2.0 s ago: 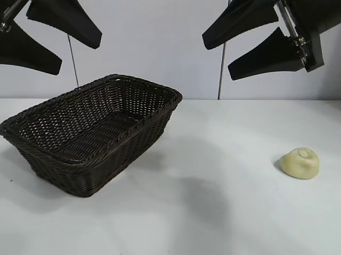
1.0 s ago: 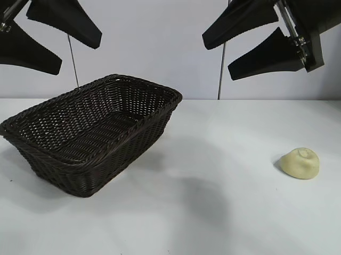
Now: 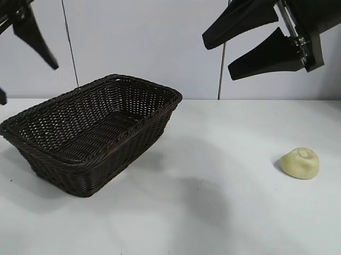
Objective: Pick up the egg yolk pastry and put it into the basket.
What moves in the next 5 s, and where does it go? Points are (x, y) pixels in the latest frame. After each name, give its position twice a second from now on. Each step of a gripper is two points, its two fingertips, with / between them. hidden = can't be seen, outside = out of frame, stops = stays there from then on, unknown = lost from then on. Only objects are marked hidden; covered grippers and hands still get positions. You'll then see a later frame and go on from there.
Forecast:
dark wicker basket: (92, 133) (92, 133) (99, 133) (108, 134) (116, 130) (124, 117) (135, 114) (138, 124) (143, 141) (147, 148) (148, 148)
robot's left gripper: outside/(22, 96) (3, 153)/(41, 136) (39, 183)/(70, 163) (56, 184)/(67, 177) (58, 169)/(64, 166) (61, 147)/(66, 144) (68, 133)/(73, 131) (73, 137)/(78, 136) (74, 159)/(79, 158) (79, 161)/(84, 160) (73, 162)/(97, 155)

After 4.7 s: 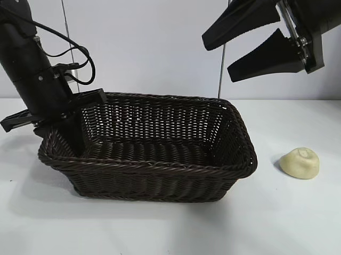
robot's left gripper: (79, 161)/(86, 159) (71, 150)/(97, 143) (58, 97)/(85, 88) (74, 95)/(98, 81) (96, 95)/(117, 77) (101, 90)/(122, 70) stops
robot's right gripper: (204, 46)/(220, 68) (204, 46)/(220, 69) (204, 46)/(220, 69) (204, 46)/(220, 69) (203, 46)/(220, 69) (203, 46)/(220, 69) (203, 46)/(220, 69) (244, 57)/(275, 74) (303, 75)/(336, 89) (299, 108)/(331, 121) (299, 141)/(331, 152)

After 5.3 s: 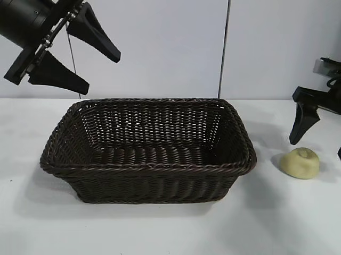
pale yellow egg yolk pastry: (300, 164) (301, 164) (302, 165) (299, 163) (305, 146) (303, 91) (235, 78) (186, 120) (192, 153) stops
robot's right gripper: (290, 152)/(321, 164) (297, 154)/(321, 163) (310, 160)/(311, 160) (301, 156)/(302, 156) (305, 124)/(306, 124) (293, 57)/(294, 57) (205, 65)/(206, 66) (179, 120)/(180, 120) (169, 104)/(188, 110) (201, 66)/(220, 77) (214, 53)/(232, 66)

